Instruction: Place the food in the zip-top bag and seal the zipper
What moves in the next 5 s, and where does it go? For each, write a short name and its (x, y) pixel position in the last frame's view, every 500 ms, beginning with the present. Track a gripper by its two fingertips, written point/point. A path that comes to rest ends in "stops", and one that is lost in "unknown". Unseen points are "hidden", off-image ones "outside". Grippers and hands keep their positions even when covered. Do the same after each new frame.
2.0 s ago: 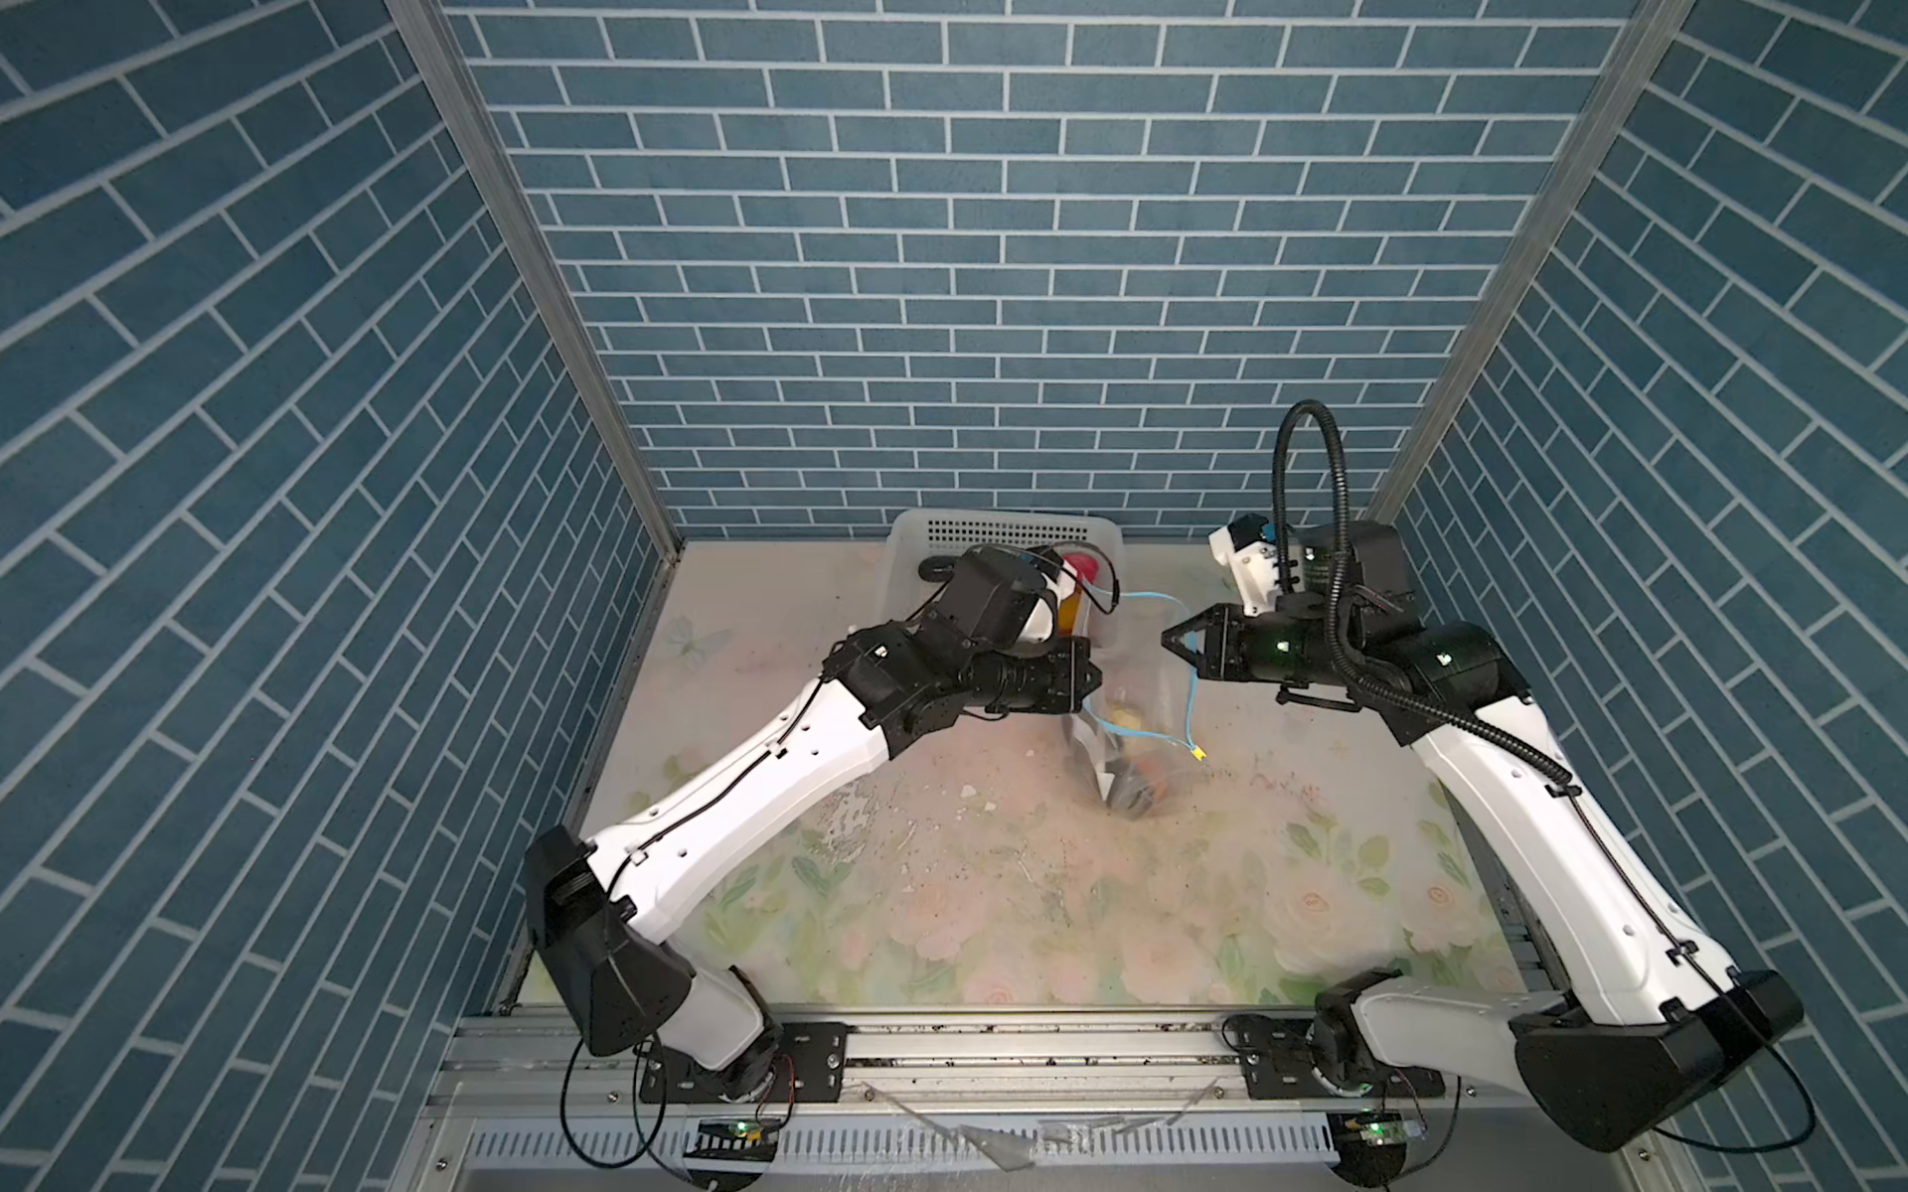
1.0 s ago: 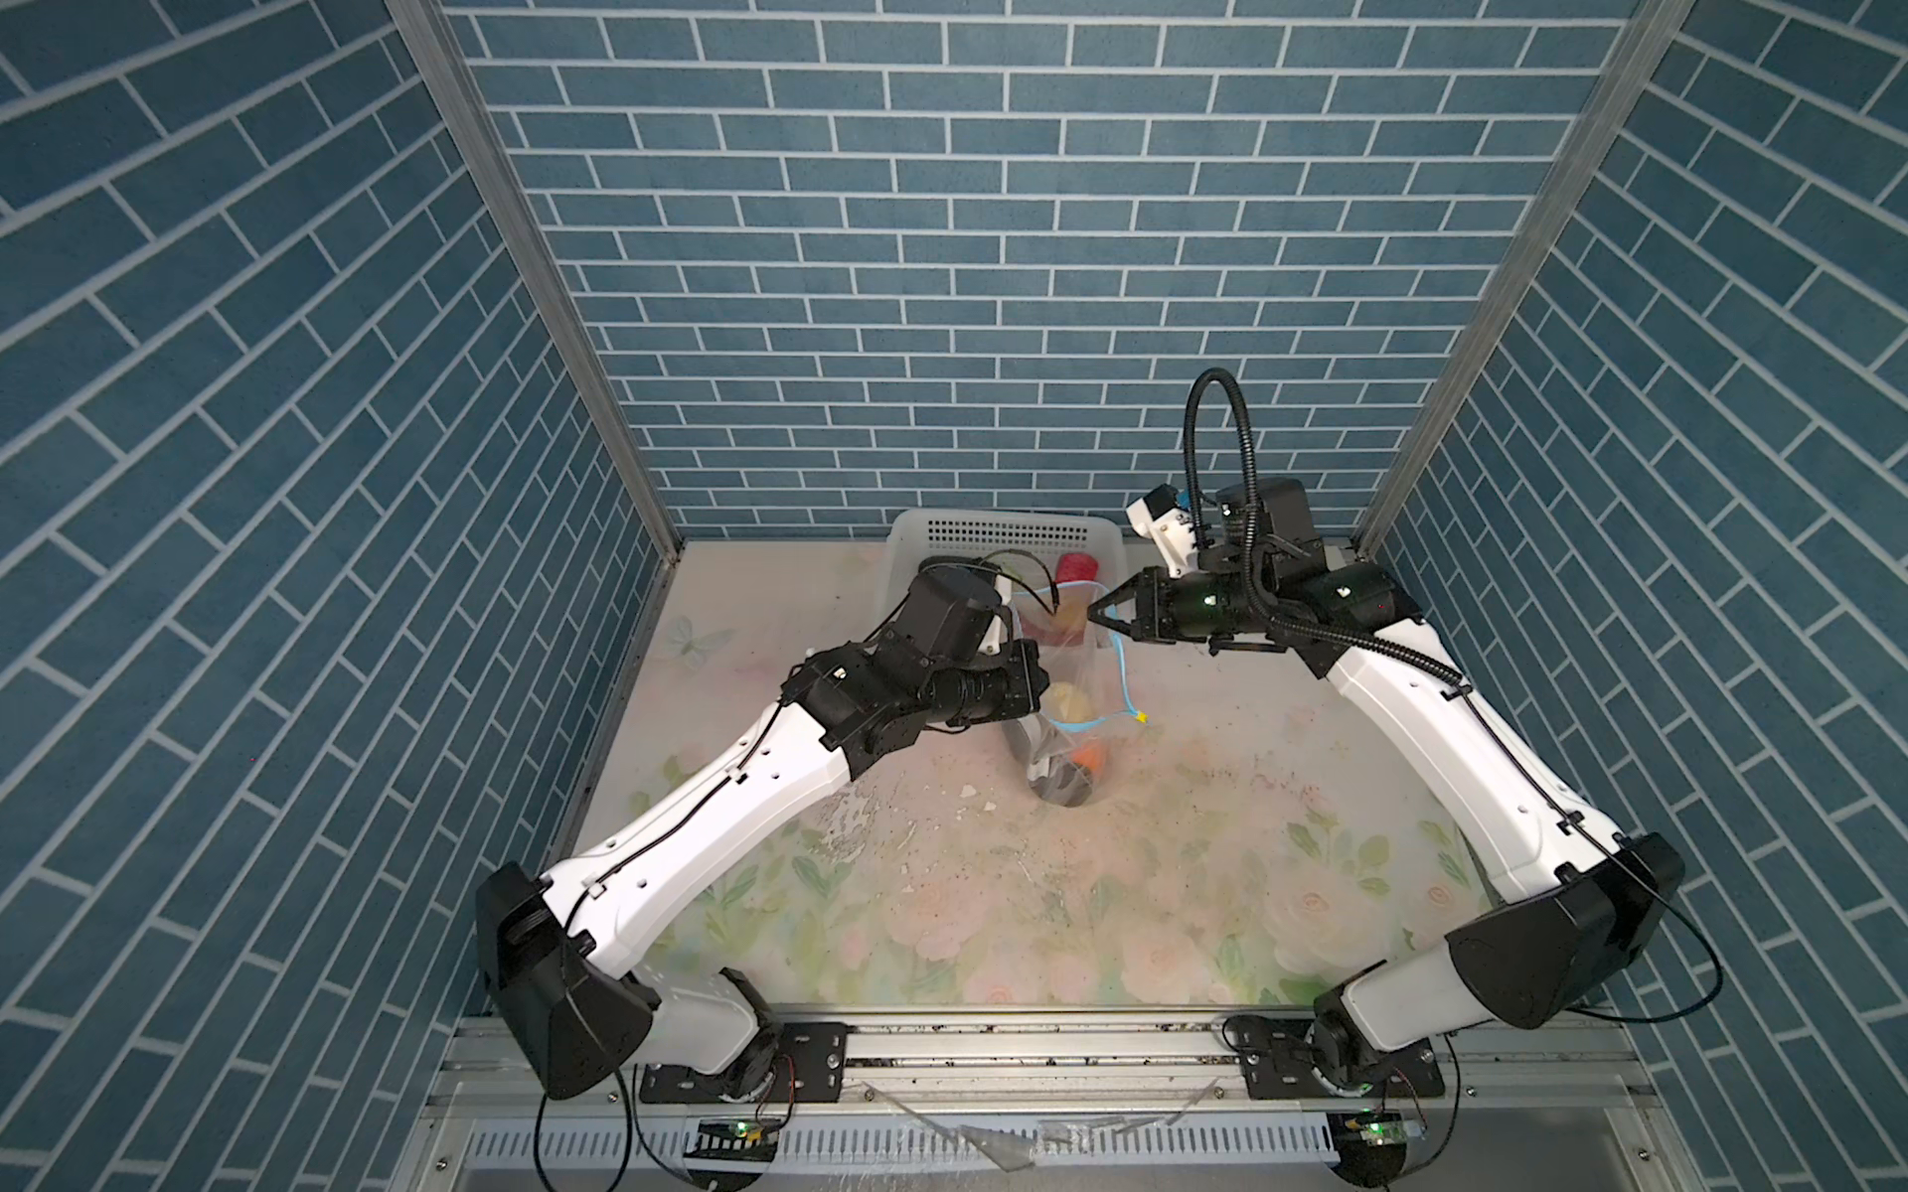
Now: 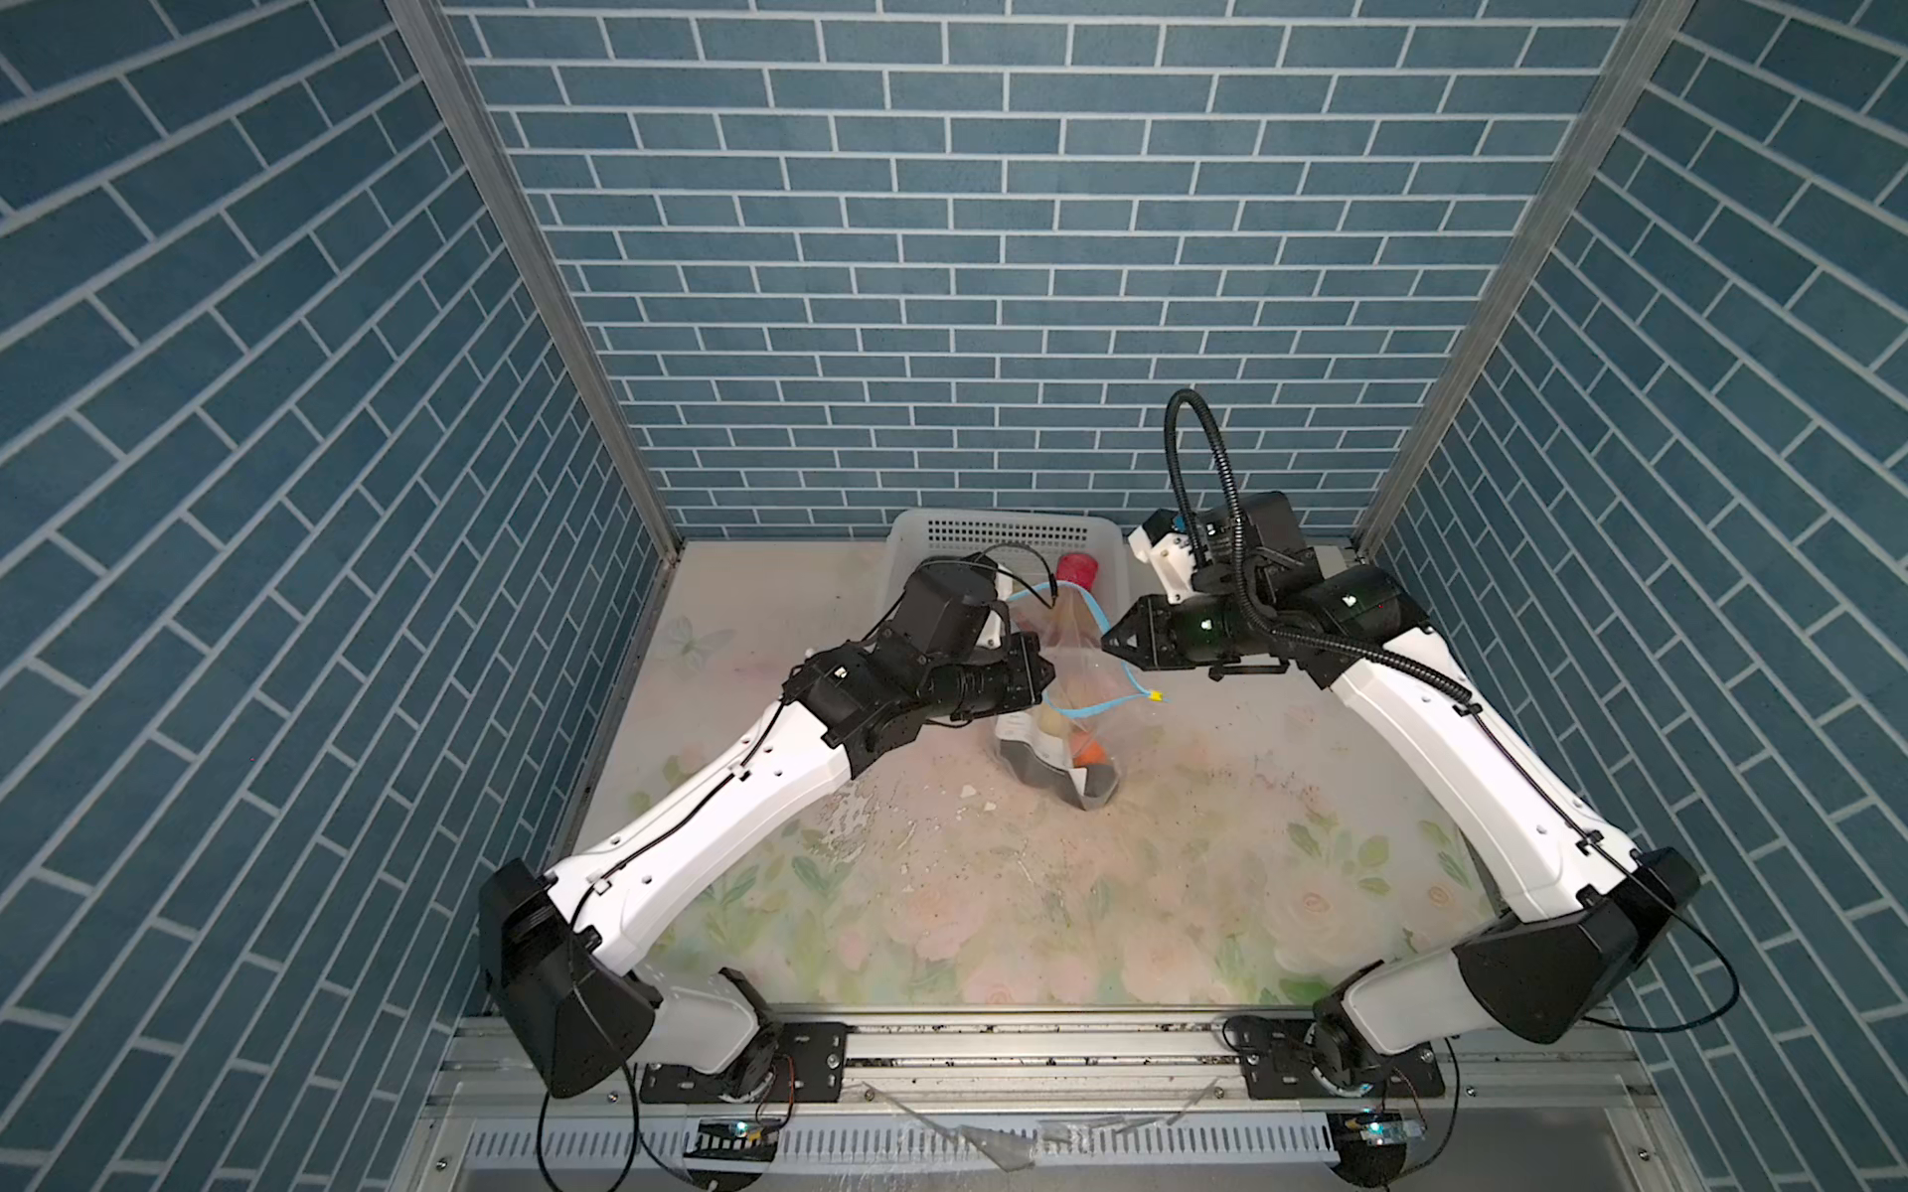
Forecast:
clear zip-top bag with blue zipper: (1070, 697) (1073, 692) (1143, 682) (1208, 711) (1201, 727) (1189, 715) stops
round orange fruit: (1088, 748) (1091, 743) (1160, 744) (1244, 771) (1261, 781) stops
beige potato: (1052, 718) (1055, 716) (1137, 701) (1233, 731) stops
dark gray toy food: (1058, 772) (1061, 767) (1131, 759) (1212, 783) stops
robot's left gripper: (1052, 672)/(1053, 671) (1051, 671)/(1052, 671) (1106, 634)/(1107, 634) (1179, 648)/(1180, 647) (1075, 656)/(1117, 651) (993, 597)/(1052, 598) (1018, 583)/(1079, 589) (1033, 610)/(1088, 606) (1051, 615)/(1092, 606) (1050, 612)/(1076, 606) (1039, 585)/(1065, 579)
robot's right gripper: (1103, 644)/(1112, 644) (1100, 623)/(1101, 623) (1190, 611)/(1191, 611) (1262, 646)/(1263, 646) (1190, 662)/(1191, 662) (1171, 653)/(1172, 653) stops

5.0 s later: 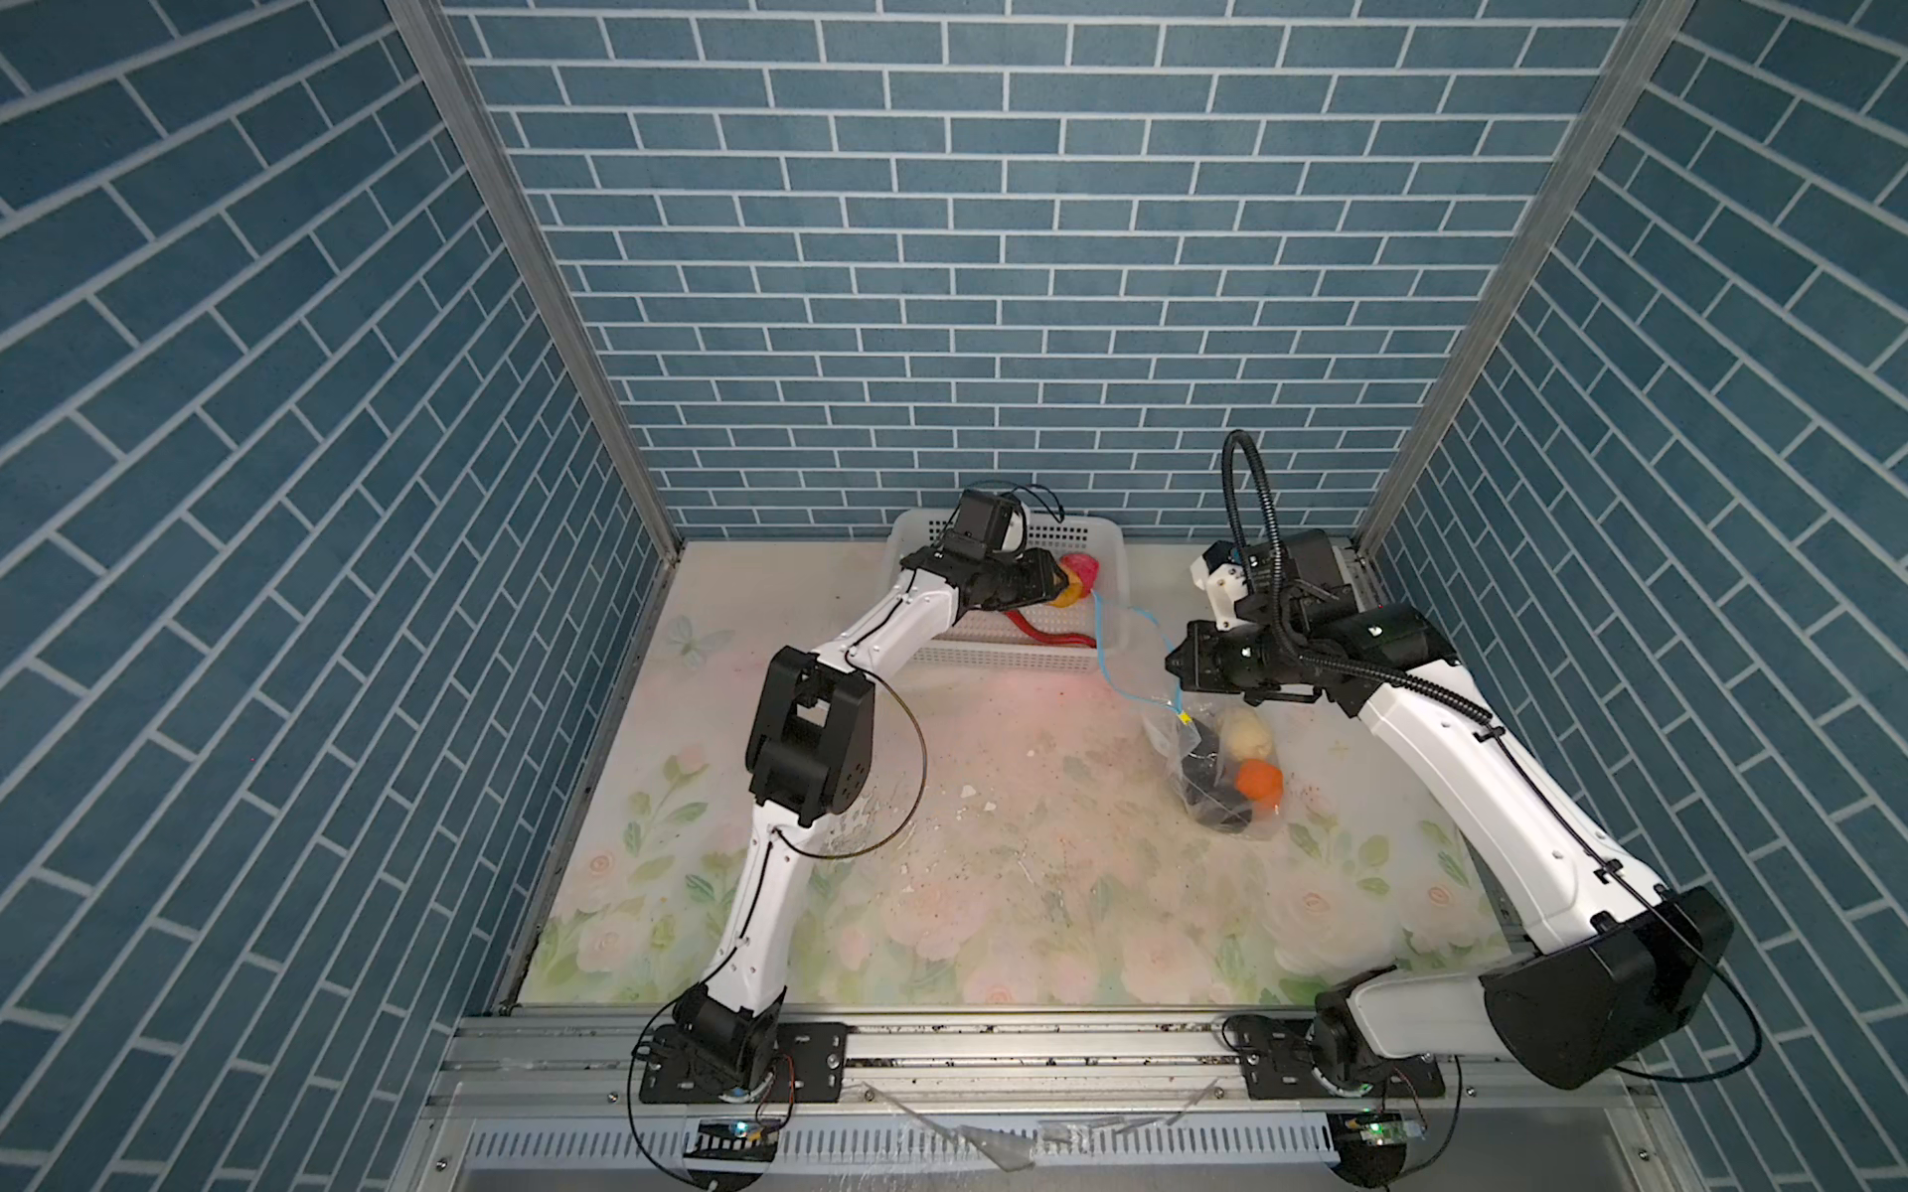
yellow toy fruit: (1061, 587) (1047, 594) (1084, 622) (1127, 648) (1142, 653) (1146, 672) (1157, 692) (1166, 702) stops
robot's left gripper: (1039, 585)/(1065, 579) (1015, 599)/(1043, 594) (1083, 633)/(1112, 637) (1103, 647)/(1133, 650) (1124, 650)/(1153, 654) (1118, 654)/(1159, 660) (1117, 652)/(1161, 660) (1016, 591)/(1075, 594) (981, 620)/(1038, 623) (951, 649)/(1009, 652) (934, 671)/(993, 674)

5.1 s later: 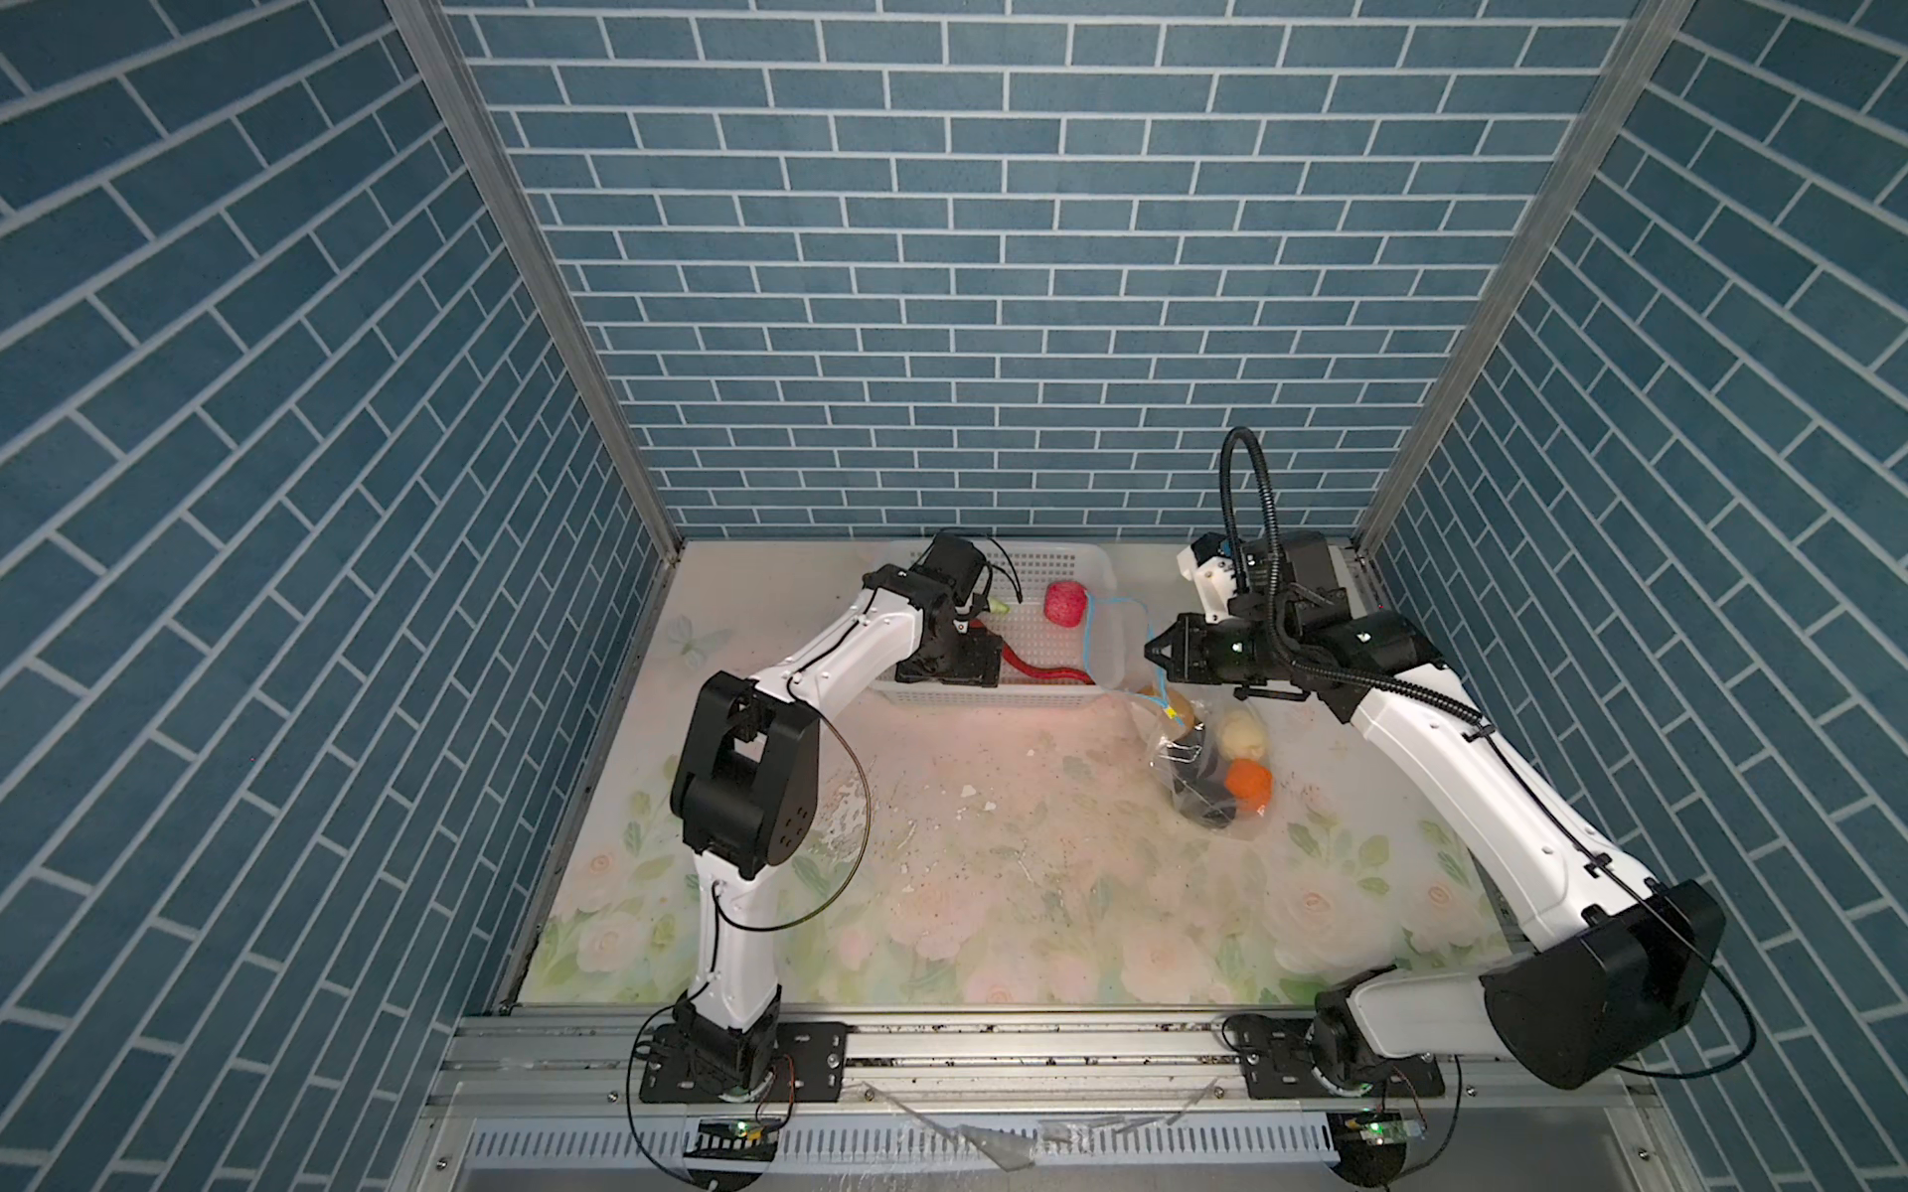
round pinkish-red toy fruit: (1064, 602) (1058, 620) (1055, 623) (1055, 623) (1055, 623) (1055, 623) (1057, 623) (1051, 635) (1041, 643) (1051, 650) (1083, 650)
robot's left gripper: (932, 675)/(991, 678) (915, 702)/(976, 703) (932, 676)/(992, 675) (1007, 617)/(1062, 618) (1039, 608)/(1095, 617) (1034, 620)/(1085, 629) (1039, 610)/(1081, 617) (1039, 615)/(1075, 621) (1020, 621)/(1060, 625) (1024, 637)/(1067, 640) (1057, 638)/(1101, 644)

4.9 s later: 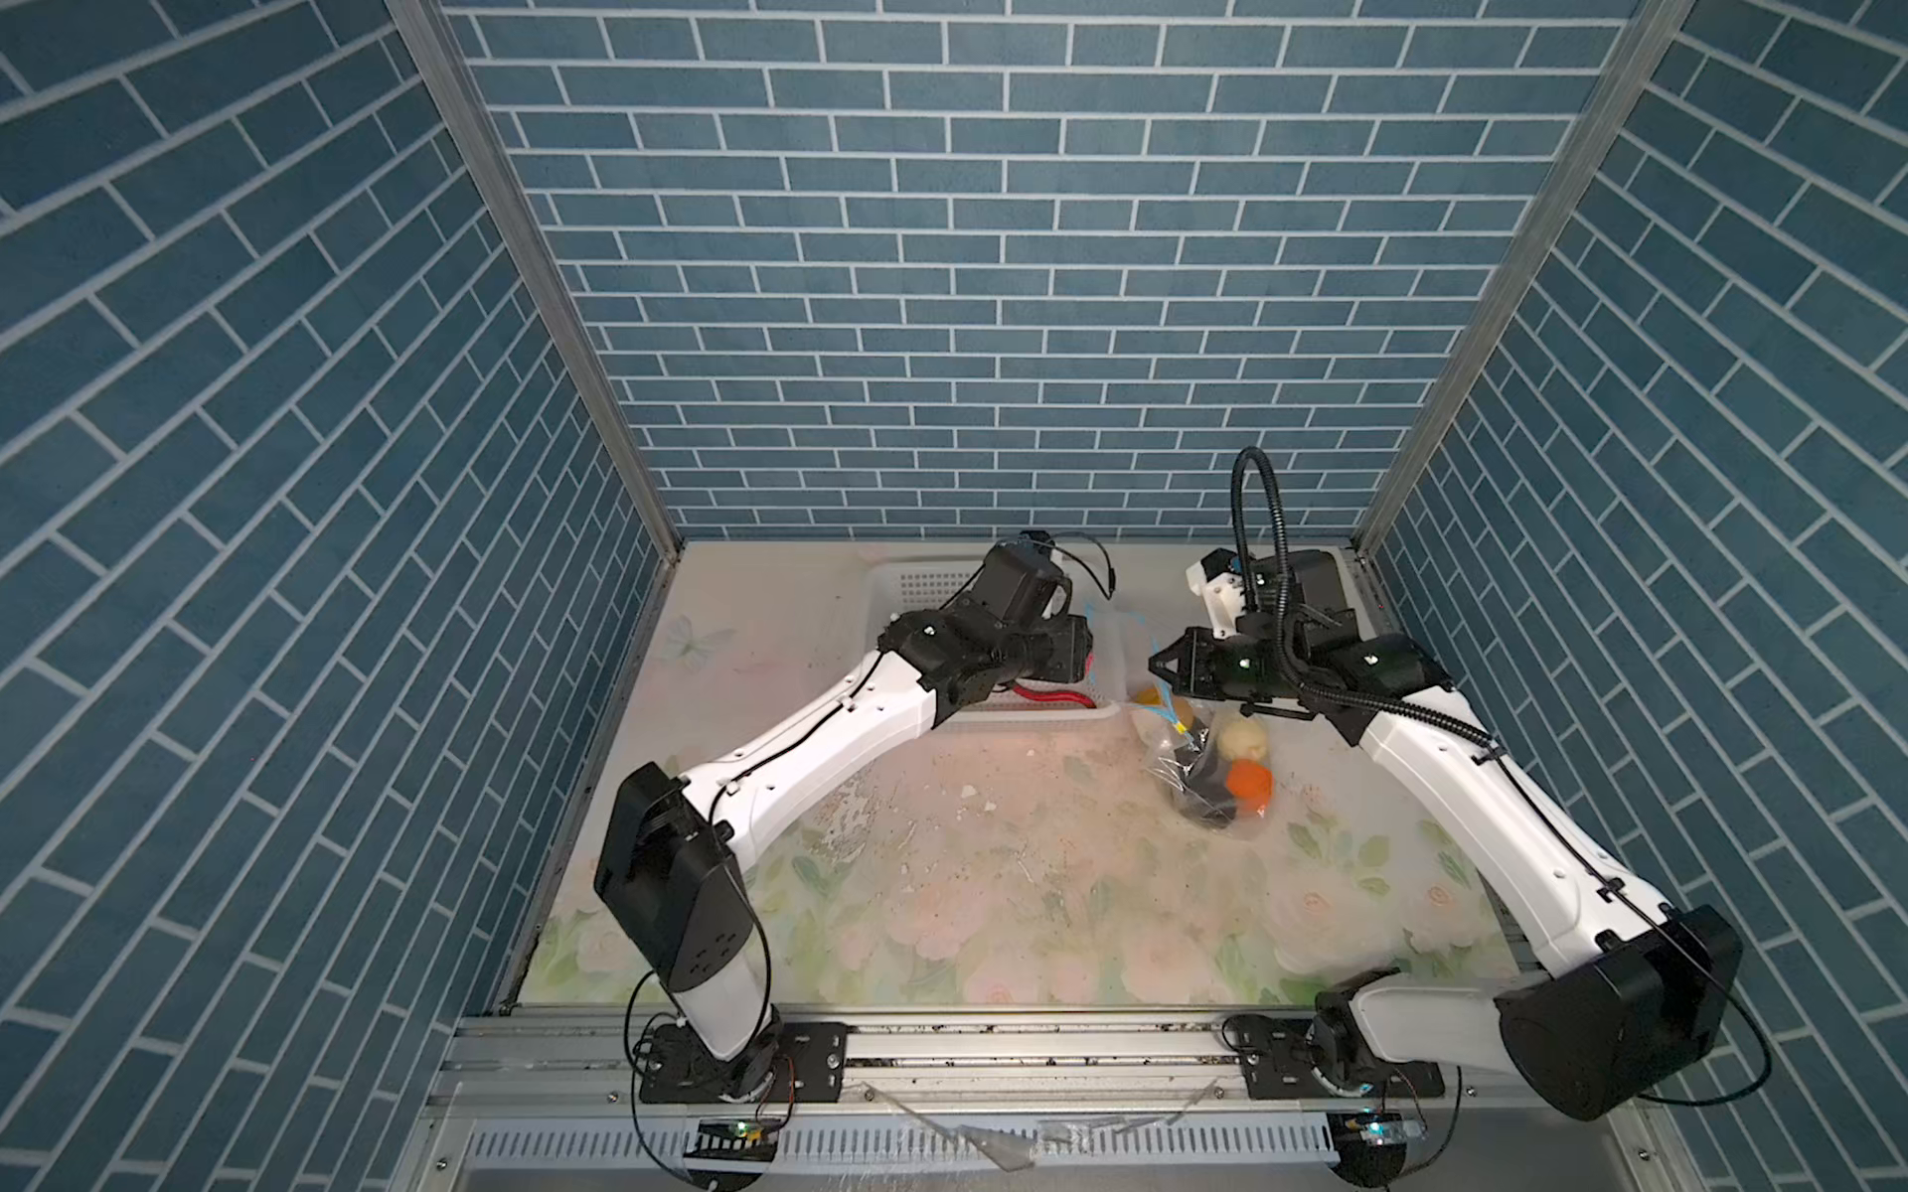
round pinkish-red toy fruit: (1073, 650) (1109, 650) (1124, 651) (1122, 662) (1130, 668) (1131, 671) stops
robot's left gripper: (1045, 637)/(1090, 641) (1087, 639)/(1129, 649) (1101, 633)/(1142, 645) (1100, 645)/(1140, 658) (1106, 653)/(1144, 667) (1103, 655)/(1144, 671) (1099, 655)/(1146, 674) (1082, 651)/(1132, 669) (1002, 635)/(1055, 637) (976, 641)/(1019, 636) (960, 657)/(997, 651)

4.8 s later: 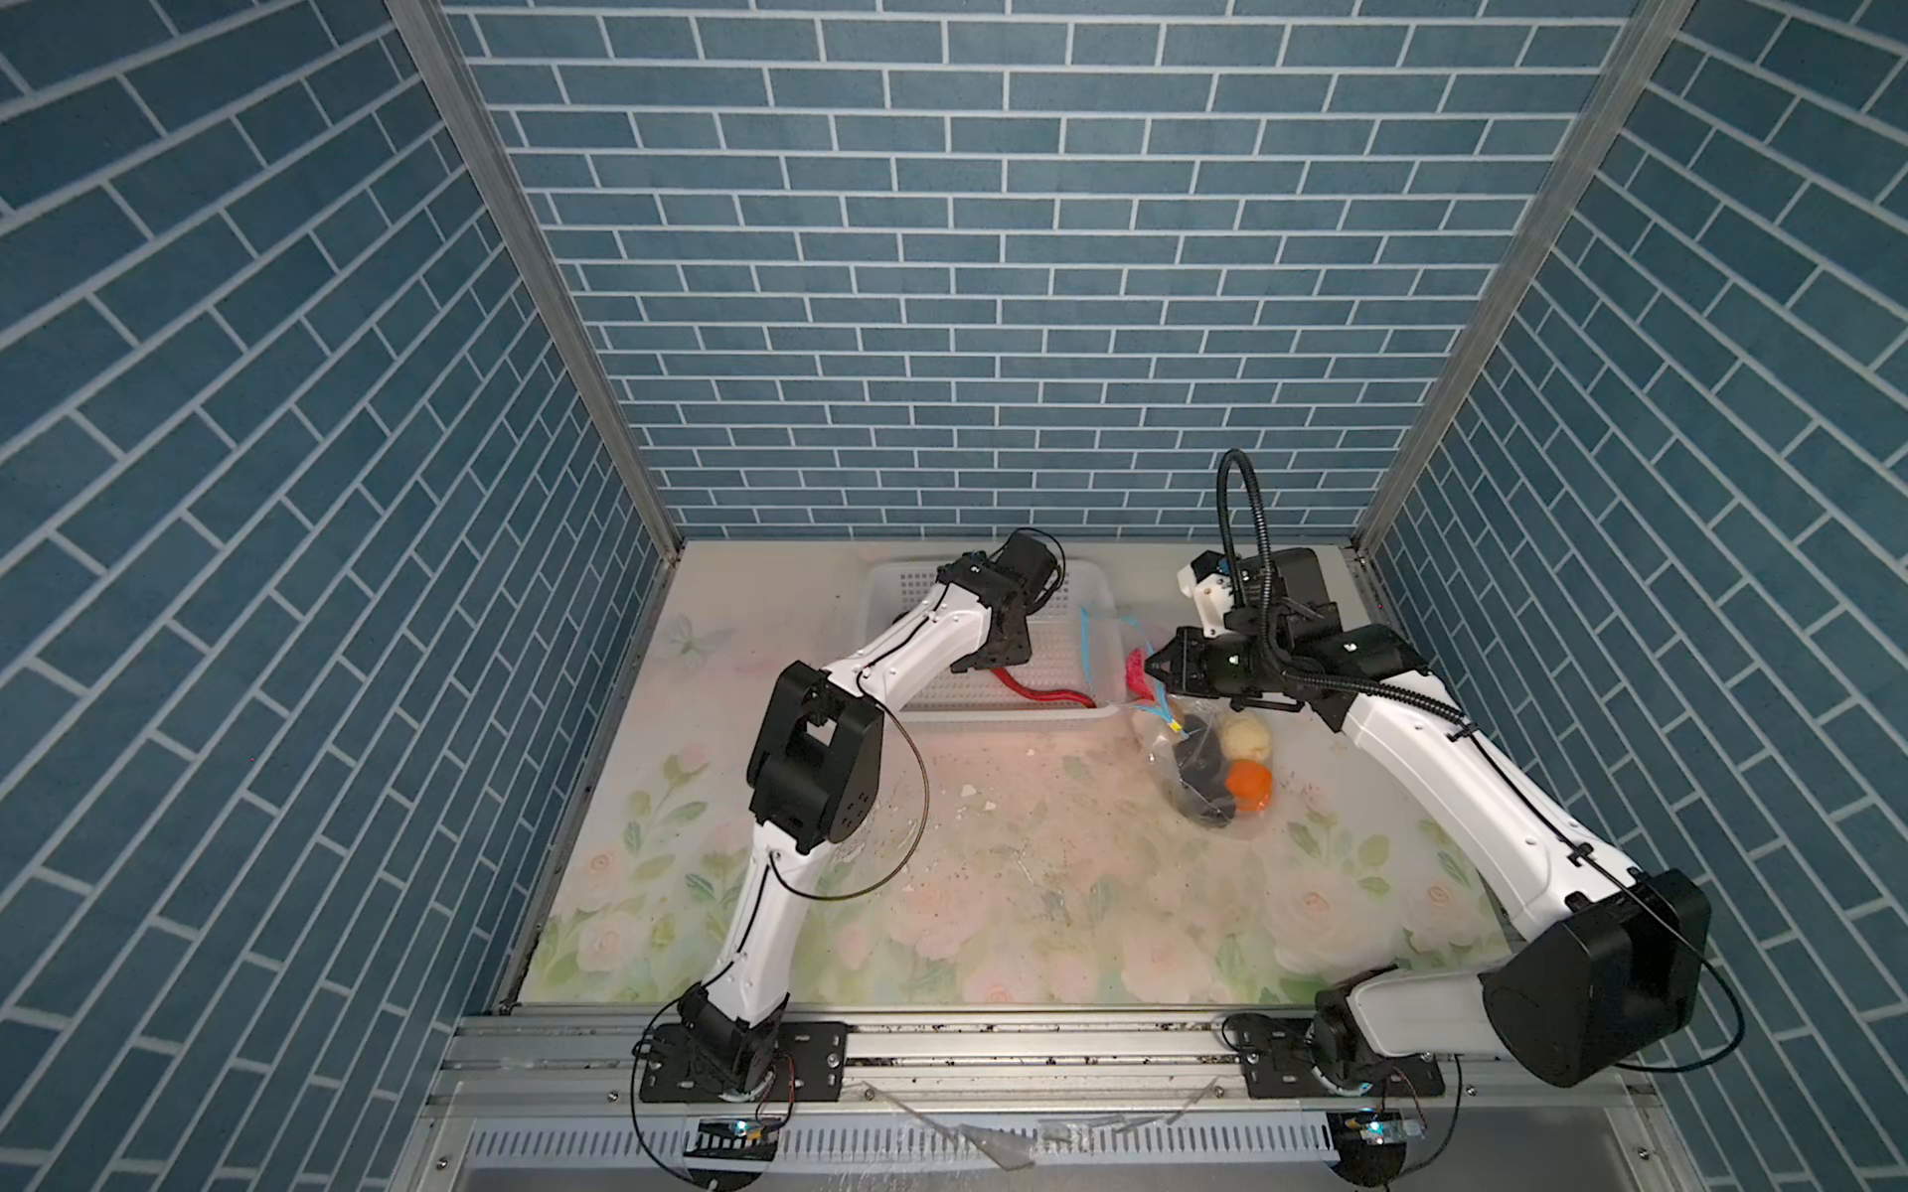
long red chili pepper: (1029, 685) (1029, 685) (1025, 685) (1010, 685) (1006, 682) (1005, 677) (1006, 669) (1006, 658) (1017, 640) (1043, 613) (1068, 603)
robot's left gripper: (965, 657)/(1002, 651) (964, 656)/(999, 648) (958, 666)/(988, 658) (964, 664)/(982, 660) (968, 658)/(979, 655) (970, 640)/(979, 637) (975, 624)/(980, 623) (970, 599)/(975, 597) (978, 572)/(982, 570) (1015, 557)/(1020, 556) (1036, 534)/(1040, 533)

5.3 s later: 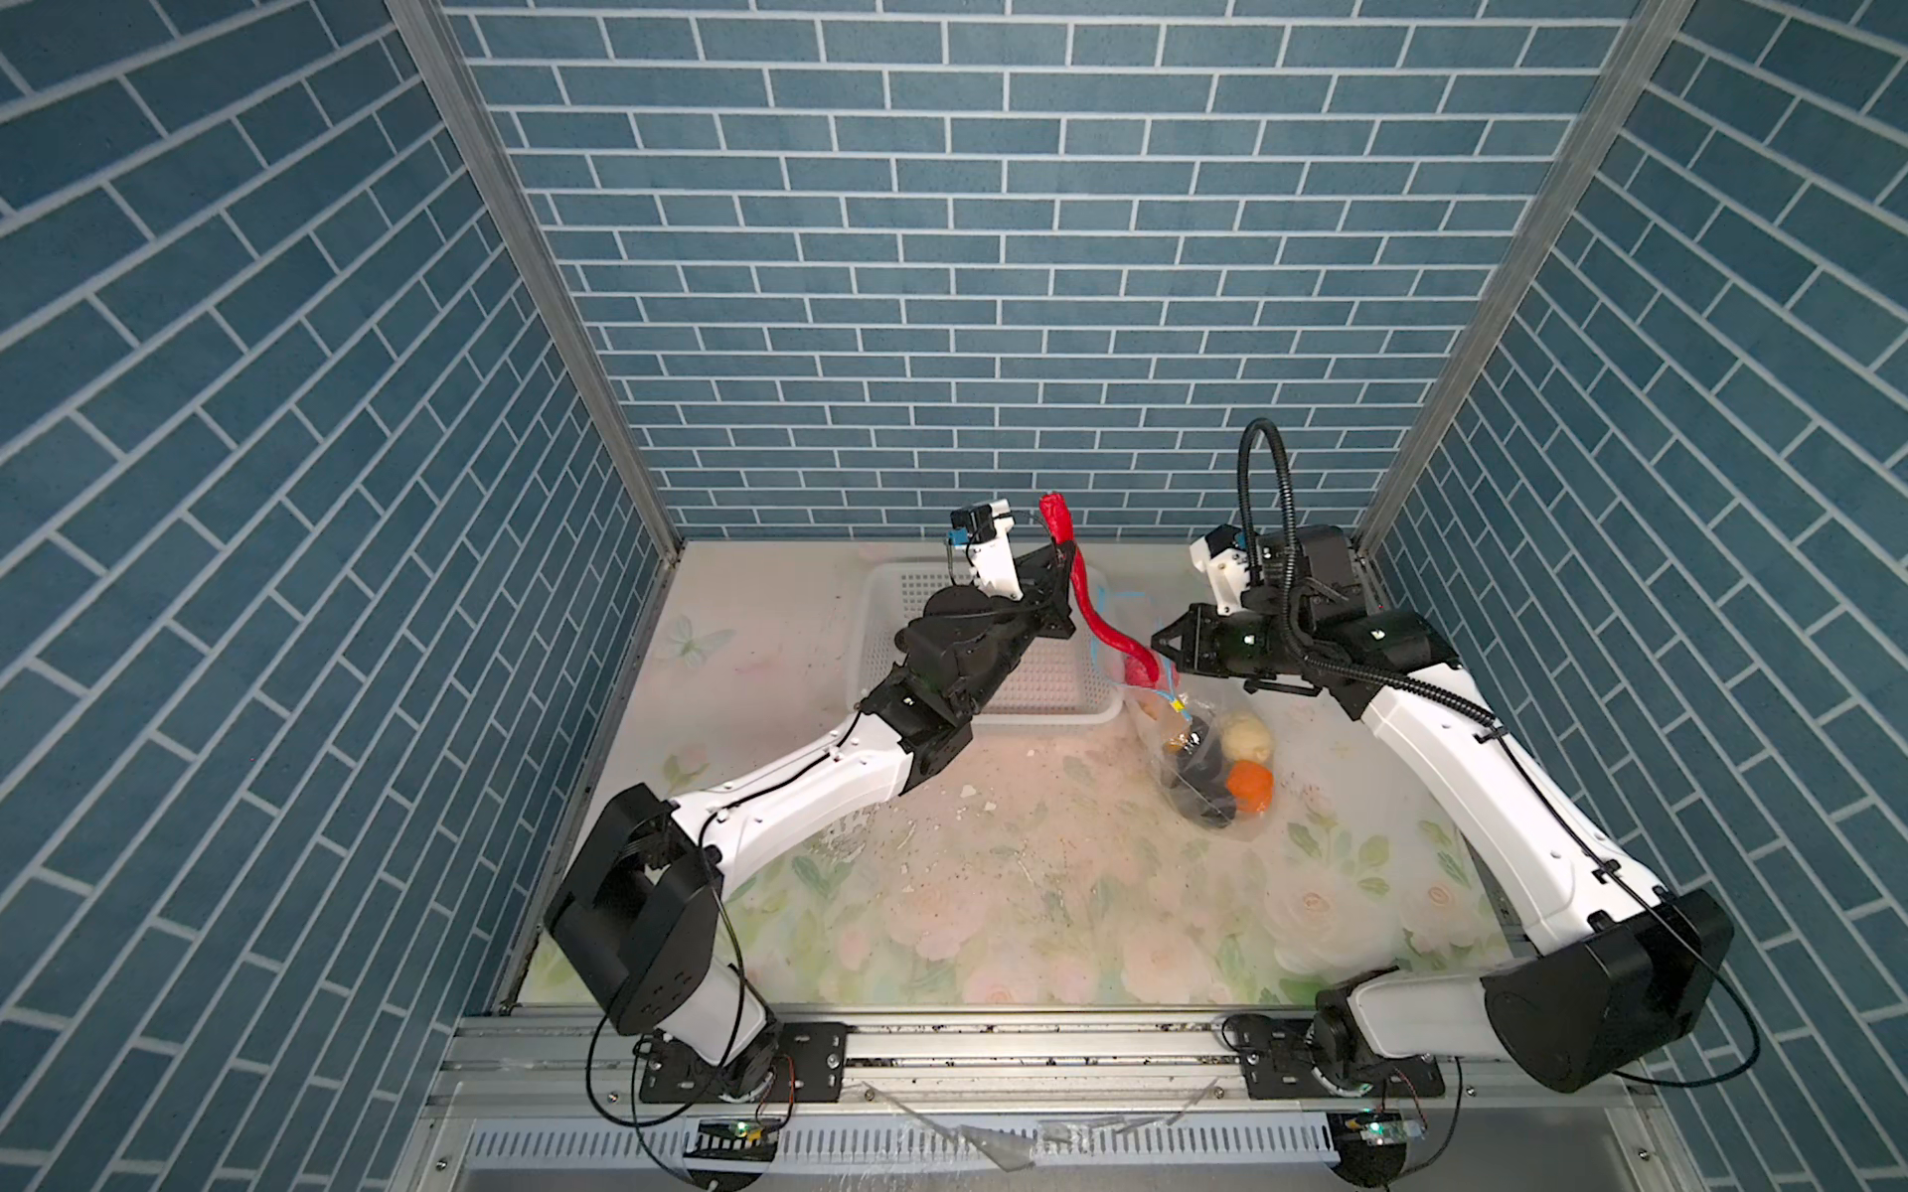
long red chili pepper: (1088, 605) (1114, 620) (1132, 637) (1144, 659) (1157, 676) (1164, 691) (1170, 725) (1173, 739) stops
robot's left gripper: (1066, 544)/(1071, 544) (1090, 563)/(1094, 564) (1118, 586)/(1122, 587) (1127, 609)/(1131, 610) (1146, 628)/(1150, 630) (1150, 646)/(1154, 648) (1145, 650)/(1164, 658) (1127, 641)/(1159, 653) (1083, 599)/(1125, 600) (1002, 629)/(1047, 619) (946, 635)/(990, 613)

